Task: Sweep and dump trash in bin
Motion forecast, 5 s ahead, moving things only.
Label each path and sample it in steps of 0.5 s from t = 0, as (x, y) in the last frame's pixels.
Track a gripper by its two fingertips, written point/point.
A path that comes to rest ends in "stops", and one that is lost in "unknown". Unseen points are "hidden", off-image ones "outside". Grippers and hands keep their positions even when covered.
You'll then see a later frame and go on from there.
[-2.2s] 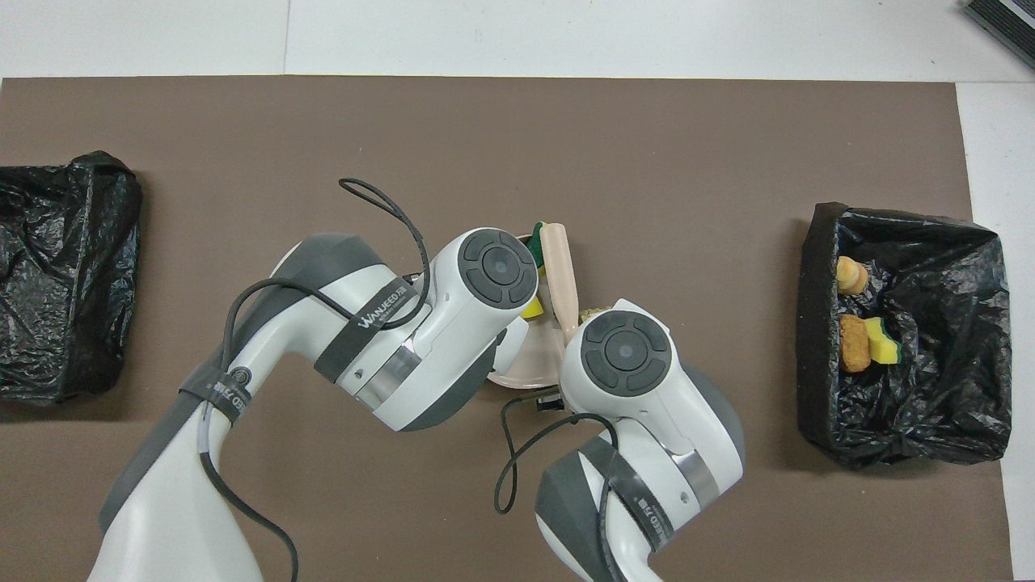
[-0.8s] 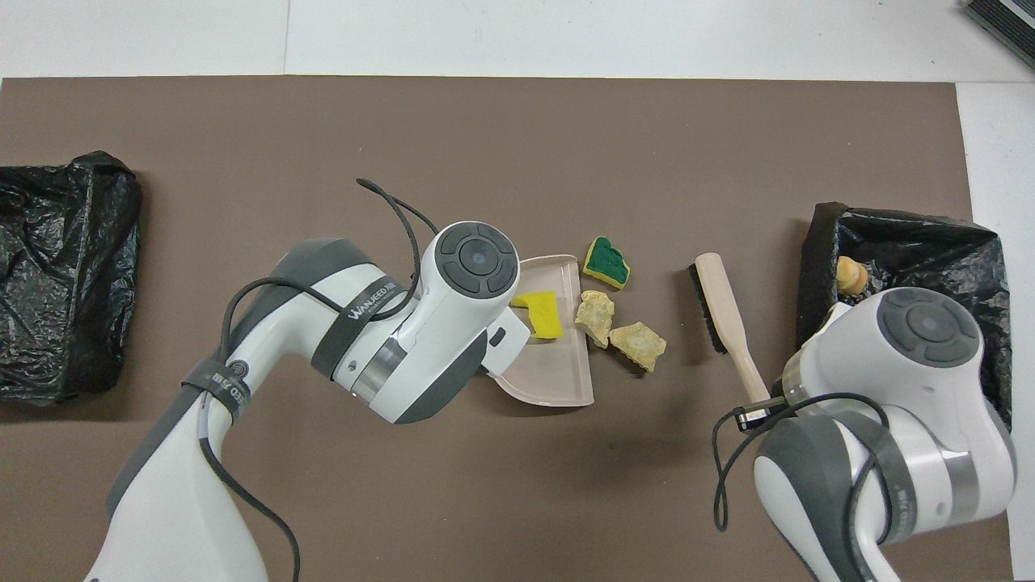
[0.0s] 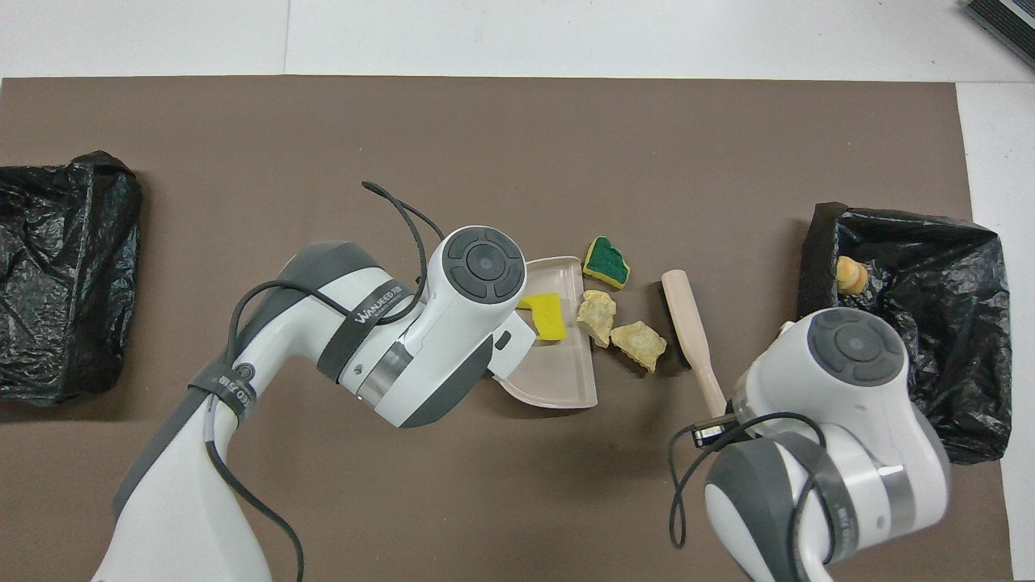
beige hand brush: (702, 365) (631, 340) (639, 289) (632, 271) (656, 281) (682, 289) (743, 318) (722, 322) (672, 316) (629, 343) (586, 355)
yellow sponge piece: (543, 315) (536, 302) (535, 301) (535, 301) (535, 301) (535, 301) (535, 301) (533, 299) (529, 298) (523, 308) (506, 316)
green and yellow sponge piece: (605, 262) (588, 248) (578, 235) (559, 237) (568, 245) (585, 249) (608, 265) (608, 269) (599, 267) (566, 275) (537, 295)
small croissant piece: (595, 315) (586, 302) (587, 302) (587, 302) (588, 303) (589, 304) (589, 304) (585, 303) (581, 302) (567, 312) (535, 335)
large croissant piece: (637, 343) (595, 349) (592, 349) (592, 349) (592, 350) (592, 351) (592, 351) (592, 347) (592, 343) (586, 345) (547, 366)
robot's right gripper: (643, 418)/(623, 419) (661, 400)/(642, 402) (679, 347)/(661, 354) (678, 304)/(666, 317) (727, 310)/(720, 325) (805, 330)/(798, 347) (841, 374)/(827, 388) (798, 350)/(783, 362) (721, 374)/(705, 383) (656, 437)/(637, 443) (617, 454)/(597, 459)

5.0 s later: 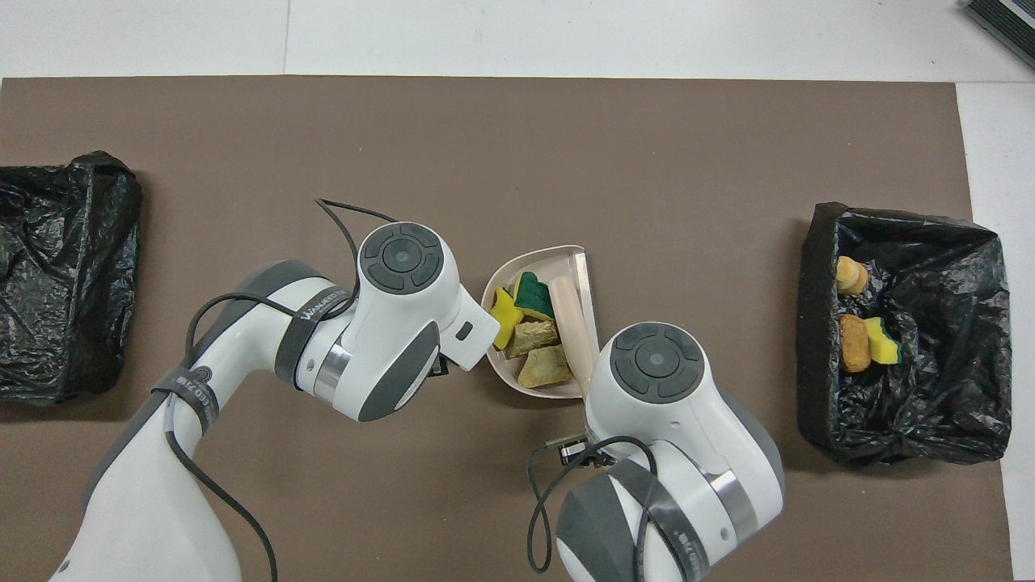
beige dustpan: (522, 325) (508, 316) (487, 297) (375, 283) (197, 282) (42, 302) (4, 304) hidden hidden (1, 259) (96, 270)
beige hand brush: (584, 356) (611, 330) (644, 333) (616, 362) (537, 399) (485, 447) (479, 459) stops
yellow sponge piece: (505, 317) (493, 306) (469, 286) (360, 269) (185, 261) (31, 269) hidden hidden (8, 239) (8, 239) hidden
green and yellow sponge piece: (535, 296) (533, 277) (514, 256) (408, 238) (238, 231) (84, 250) (13, 264) (0, 273) (0, 280) (0, 280) hidden
small croissant piece: (534, 336) (522, 326) (498, 308) (387, 294) (209, 291) (52, 309) hidden hidden (55, 257) (55, 257) hidden
large croissant piece: (545, 367) (533, 359) (508, 342) (394, 332) (214, 333) (60, 352) hidden hidden (36, 312) stops
robot's left gripper: (438, 345)/(436, 326) (419, 331)/(418, 312) (401, 316)/(401, 296) (308, 293)/(310, 272) (74, 282)/(78, 259) outside outside outside outside outside outside
robot's right gripper: (616, 453)/(597, 458) (641, 416)/(620, 420) (690, 412)/(669, 417) (680, 451)/(660, 455) (556, 495)/(536, 497) (494, 544)/(473, 544) (491, 551)/(471, 551) (497, 538)/(465, 540) (549, 453)/(482, 450) (662, 337)/(595, 323) (826, 246)/(745, 241)

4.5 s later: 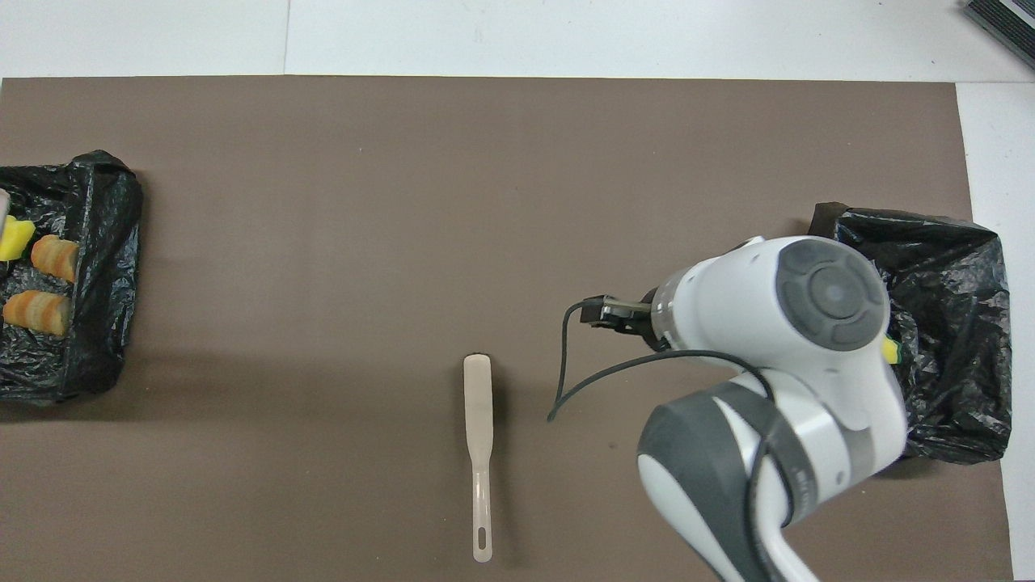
beige dustpan: (0, 259) (95, 270) (192, 281) (320, 257) (453, 236) (471, 233) stops
robot's left gripper: outside outside (199, 330)/(184, 312) (375, 309)/(355, 300) (451, 305)/(431, 301) (397, 248)/(335, 249) (217, 226)/(142, 224) (150, 280)/(62, 283) (154, 275)/(65, 278) (115, 261)/(21, 268) (115, 262)/(21, 268)
robot's right gripper: (662, 338)/(594, 323) (825, 246)/(744, 241) (909, 194)/(819, 188) (919, 257)/(828, 250) (910, 315)/(820, 307) (907, 299)/(818, 287) (910, 281)/(821, 269) (911, 280)/(822, 268) (923, 274)/(832, 261) (915, 284)/(824, 273) (925, 285)/(834, 272)

